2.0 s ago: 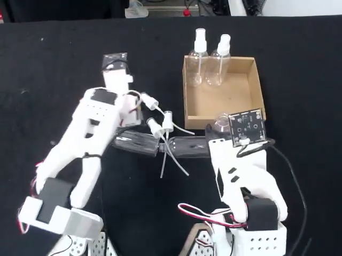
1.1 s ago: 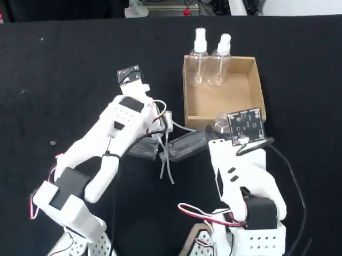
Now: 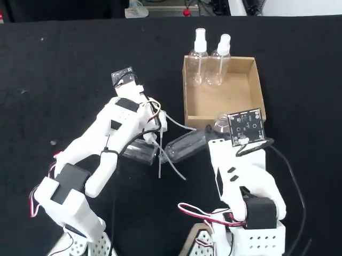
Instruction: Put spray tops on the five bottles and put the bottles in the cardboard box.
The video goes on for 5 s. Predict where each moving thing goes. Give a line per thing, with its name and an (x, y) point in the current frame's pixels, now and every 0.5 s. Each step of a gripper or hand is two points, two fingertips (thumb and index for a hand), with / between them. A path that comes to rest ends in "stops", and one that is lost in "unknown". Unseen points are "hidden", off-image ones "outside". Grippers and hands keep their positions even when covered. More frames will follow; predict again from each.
clear plastic bottle: (221, 134) (221, 134) (221, 134) (221, 134) (221, 134) (213, 137) (202, 141) (193, 143) (184, 144) (179, 145) (179, 145)
clear plastic bottle: (131, 149) (126, 155) (126, 155) (117, 166) (111, 172) stops
clear plastic bottle: (185, 147) (178, 151) stops
white spray top with tube: (160, 148) (150, 152) (149, 154) (148, 155) (140, 152) (137, 126) (135, 96) (139, 78) (153, 81) (163, 85) (169, 92)
left gripper: (142, 133)/(156, 125) (136, 132)/(151, 125) (133, 131)/(149, 123) (134, 135)/(147, 130) (129, 130)/(141, 125) (127, 104)/(141, 102) (126, 75)/(144, 75) (131, 56)/(150, 58) (142, 55)/(163, 56) (150, 56)/(172, 58) (158, 64)/(179, 67)
right gripper: (208, 125)/(236, 122) (208, 125)/(236, 122) (208, 125)/(236, 122) (208, 125)/(236, 122) (208, 125)/(236, 122) (199, 128)/(226, 123) (188, 133)/(213, 125) (177, 136)/(202, 126) (168, 138)/(192, 126) (162, 139)/(186, 127) (162, 139)/(186, 127)

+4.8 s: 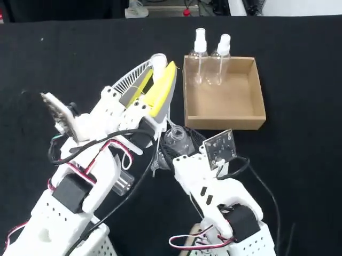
clear plastic bottle: (179, 145) (179, 145) (179, 145) (184, 144) (210, 130) (243, 108) (247, 83) (240, 73) (246, 67) stops
white spray top with tube: (165, 88) (175, 99) hidden (185, 127) (214, 115) (252, 96) (254, 73) (245, 59) (252, 53) stops
left gripper: (152, 59)/(173, 61) (168, 73)/(188, 77) (183, 78)/(204, 85) (167, 73)/(188, 78) (150, 86)/(169, 89) (133, 104)/(151, 106) (134, 112)/(151, 113) (134, 108)/(151, 109) stops
right gripper: (162, 139)/(186, 127) (162, 139)/(186, 127) (162, 139)/(186, 127) (167, 136)/(193, 125) (195, 118)/(225, 113) (232, 91)/(265, 94) (236, 68)/(271, 70) (229, 58)/(257, 58) (236, 52)/(261, 57) stops

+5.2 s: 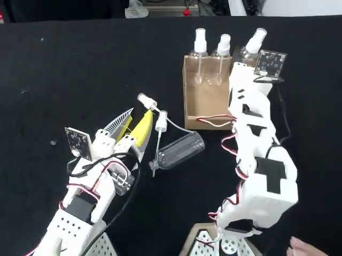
right gripper: (237, 48)/(260, 54) (234, 51)/(257, 56) (234, 51)/(257, 56) (235, 51)/(257, 56) (235, 51)/(257, 56) (234, 51)/(256, 55) (233, 51)/(257, 55) (234, 55)/(259, 60) (238, 59)/(262, 63) stops
human hand: (287, 252)/(292, 238) (282, 242)/(285, 226) (277, 244)/(278, 230) (269, 245)/(270, 232) (264, 246)/(264, 234) (264, 248)/(263, 236) (264, 250)/(263, 238) (275, 254)/(274, 249) outside outside outside

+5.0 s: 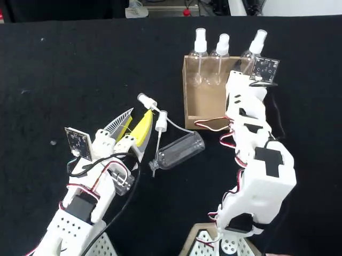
clear plastic bottle: (110, 172) (110, 172) (110, 172) (110, 172) (110, 172) (110, 172) (110, 172) (110, 172) (110, 172) (110, 172) (119, 174)
left gripper: (134, 108)/(151, 109) (134, 108)/(151, 109) (134, 108)/(151, 109) (134, 108)/(151, 109) (134, 108)/(151, 110) (133, 109)/(151, 111) (88, 111)/(104, 108) (38, 122)/(52, 113) (23, 126)/(37, 114) (22, 122)/(35, 110) (22, 122)/(35, 111)
right gripper: (238, 59)/(262, 63) (234, 59)/(260, 63) (238, 63)/(265, 66) (236, 79)/(264, 80) (204, 104)/(230, 101) (172, 127)/(196, 118) (150, 143)/(173, 130) (121, 170)/(140, 150) (109, 184)/(126, 162) (106, 189)/(123, 167) (114, 188)/(130, 168)

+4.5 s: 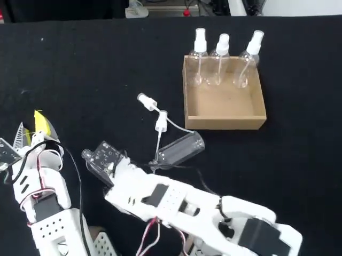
clear plastic bottle: (110, 172) (119, 174) (129, 177) (139, 179) (147, 170) (154, 162) (227, 166) (297, 172) (297, 175) hidden hidden
right gripper: (106, 189)/(123, 167) (114, 188)/(130, 168) (122, 186)/(136, 168) (130, 185)/(143, 168) (137, 176)/(151, 160) (144, 167)/(160, 152) (216, 166)/(235, 158) (287, 168)/(308, 165) (289, 169)/(308, 167) (295, 165)/(314, 164) (295, 164)/(313, 162)

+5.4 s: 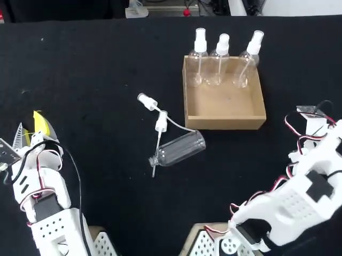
clear plastic bottle: hidden hidden hidden hidden hidden hidden hidden hidden hidden (261, 158) (253, 163)
left gripper: (21, 122)/(34, 111) (21, 122)/(34, 111) (21, 122)/(34, 111) (21, 122)/(34, 111) (21, 122)/(34, 111) (21, 122)/(34, 111) (21, 122)/(34, 111) (45, 124)/(60, 116) (59, 125)/(75, 120) (76, 127)/(93, 124) (106, 132)/(123, 133)
right gripper: (294, 165)/(312, 163) (297, 165)/(315, 162) (298, 166)/(315, 162) (298, 167)/(315, 162) (299, 168)/(316, 163) (299, 170)/(316, 165) (309, 169)/(326, 164) (319, 147)/(338, 145) (284, 146)/(304, 149) (254, 147)/(276, 154) (247, 151)/(268, 161)

